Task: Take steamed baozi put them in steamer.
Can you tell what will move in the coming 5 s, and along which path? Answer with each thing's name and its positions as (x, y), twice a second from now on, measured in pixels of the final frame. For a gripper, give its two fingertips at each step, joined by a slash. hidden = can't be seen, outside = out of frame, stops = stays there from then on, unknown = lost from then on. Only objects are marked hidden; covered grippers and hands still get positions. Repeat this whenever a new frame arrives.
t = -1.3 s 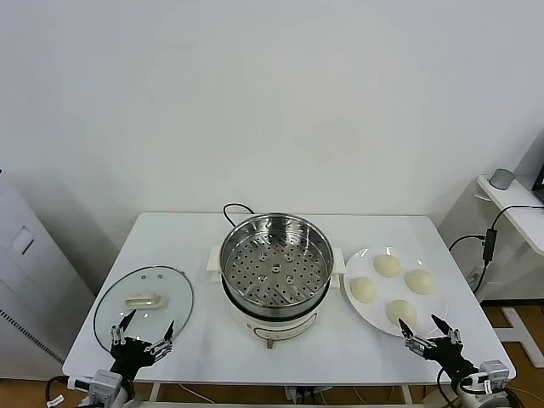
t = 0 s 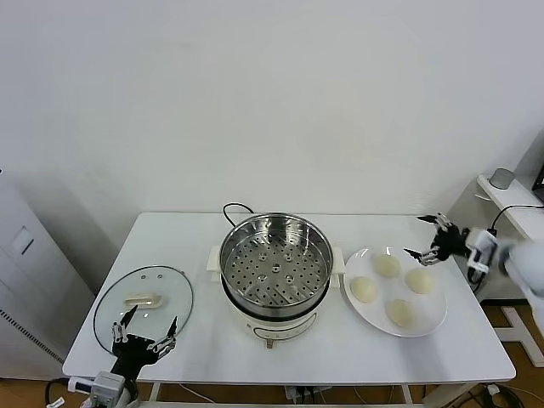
white baozi: (387, 265) (387, 265) (387, 265) (387, 265) (387, 265) (386, 261) (380, 240) (354, 210) (309, 201) (282, 216) (275, 234)
robot's left gripper: (137, 309)/(174, 319) (134, 315)/(172, 323) (133, 320)/(172, 328) (135, 322)/(173, 330) (136, 323)/(174, 331) (137, 323)/(174, 331) (139, 321)/(177, 329) (137, 314)/(175, 322) stops
robot's right gripper: (415, 218)/(407, 249) (407, 228)/(413, 257) (395, 244)/(401, 271) (387, 251)/(393, 278) (388, 254)/(393, 280) (389, 258)/(392, 276) (389, 242)/(391, 255) (340, 191)/(347, 208) (289, 194)/(304, 209) (271, 217)/(291, 226) (266, 235)/(286, 241)

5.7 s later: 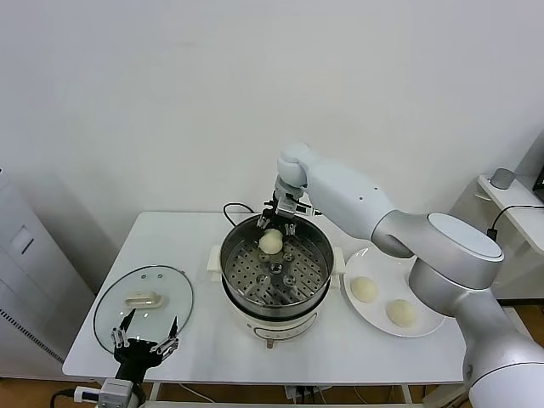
white baozi: (364, 289) (364, 289) (364, 289) (364, 289) (364, 289) (364, 289) (364, 289) (364, 289) (364, 289) (368, 279) (364, 254)
robot's left gripper: (135, 313)/(174, 319) (135, 313)/(174, 320) (135, 312)/(175, 318) (136, 313)/(175, 319) (138, 319)/(177, 324) (138, 323)/(177, 328) (139, 324)/(177, 329) (140, 323)/(178, 329) (141, 324)/(179, 329) (144, 322)/(181, 328) (136, 321)/(175, 328)
robot's right gripper: (263, 239)/(282, 245) (262, 235)/(291, 244) (290, 206)/(319, 223) (360, 209)/(375, 239) (376, 255)/(386, 285) (371, 268)/(378, 297) (362, 273)/(367, 302) (362, 275)/(368, 304) (364, 280)/(369, 304) (369, 277)/(372, 294) (369, 241)/(372, 259)

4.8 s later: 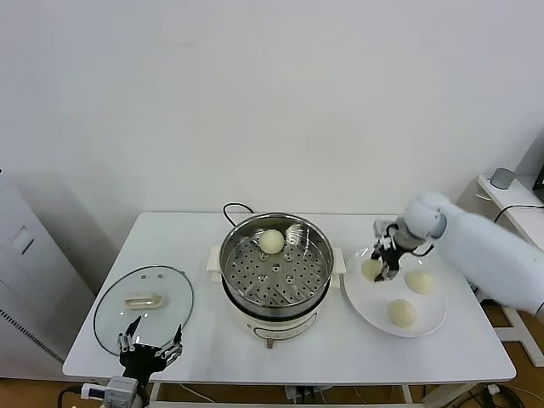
white baozi: (373, 269) (351, 230) (285, 229) (252, 258) (242, 268) stops
robot's left gripper: (141, 320)/(179, 327) (134, 318)/(173, 325) (136, 314)/(175, 321) (138, 313)/(177, 320) (140, 312)/(179, 320) (141, 310)/(180, 318) (143, 317)/(182, 322) (143, 329)/(181, 335) (143, 335)/(181, 341) stops
robot's right gripper: (375, 257)/(378, 275) (345, 224)/(348, 242) (284, 232)/(286, 250) (252, 256)/(253, 274) (245, 259)/(248, 282) (268, 233)/(272, 263) (359, 223)/(370, 255) (398, 263)/(412, 294) (406, 290)/(421, 321) (397, 294)/(408, 324) (401, 297)/(412, 328)

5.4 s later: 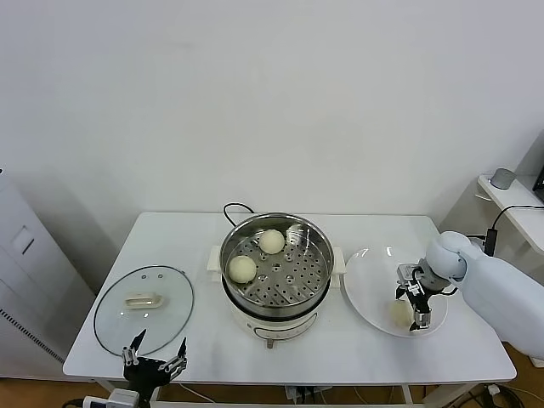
white baozi: (401, 313) (402, 313) (402, 295) (380, 247) (333, 233) (287, 255) (276, 286) (276, 292) stops
robot's left gripper: (146, 333)/(183, 340) (146, 333)/(184, 339) (148, 327)/(186, 333) (144, 318)/(183, 324) (141, 310)/(181, 316) (142, 309)/(182, 314) (144, 309)/(183, 314) (144, 308)/(184, 313) (146, 307)/(185, 313) (150, 305)/(189, 311) (155, 310)/(193, 315)
robot's right gripper: (401, 300)/(412, 331) (400, 304)/(409, 328) (405, 291)/(411, 311) (379, 234)/(385, 253) (314, 217)/(327, 234) (275, 261)/(298, 268) (267, 292)/(290, 291) (264, 298)/(291, 296) (265, 270)/(301, 275) (355, 215)/(378, 243) (416, 227)/(429, 257)

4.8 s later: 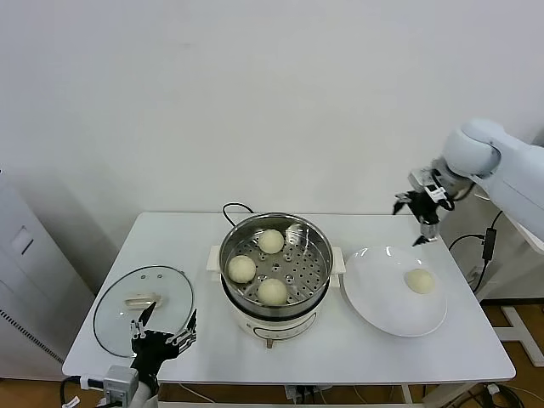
white baozi: (420, 281) (420, 281) (420, 281) (420, 281) (420, 281) (419, 280) (403, 272) (364, 254) (324, 235) (311, 239) (304, 250)
robot's left gripper: (155, 306)/(194, 312) (154, 315)/(192, 321) (154, 320)/(192, 326) (155, 321)/(193, 327) (156, 321)/(193, 327) (156, 320)/(193, 326) (155, 316)/(193, 322) (148, 312)/(186, 318) (147, 305)/(186, 311) stops
robot's right gripper: (402, 218)/(418, 248) (421, 241)/(432, 270) (417, 257)/(424, 284) (419, 266)/(426, 293) (418, 271)/(425, 298) (419, 274)/(424, 294) (420, 261)/(423, 276) (386, 222)/(388, 238) (327, 225)/(329, 241) (305, 245)/(307, 261) (303, 248)/(306, 265)

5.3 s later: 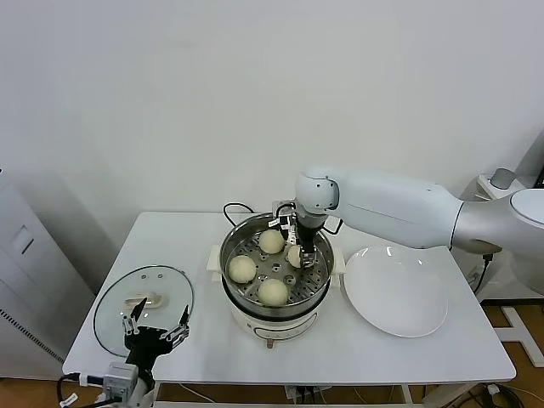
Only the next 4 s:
robot's left gripper: (146, 302)/(185, 308) (143, 303)/(183, 308) (136, 303)/(176, 307) (141, 293)/(180, 295) (127, 281)/(167, 282) (108, 267)/(137, 283) (127, 280)/(134, 302) stops
robot's right gripper: (304, 251)/(307, 268) (306, 241)/(311, 271) (307, 208)/(306, 238) (317, 153)/(299, 179) (379, 191)/(351, 196) (407, 250)/(379, 247) (416, 266)/(387, 261) (416, 271)/(387, 265) (416, 274)/(387, 269)

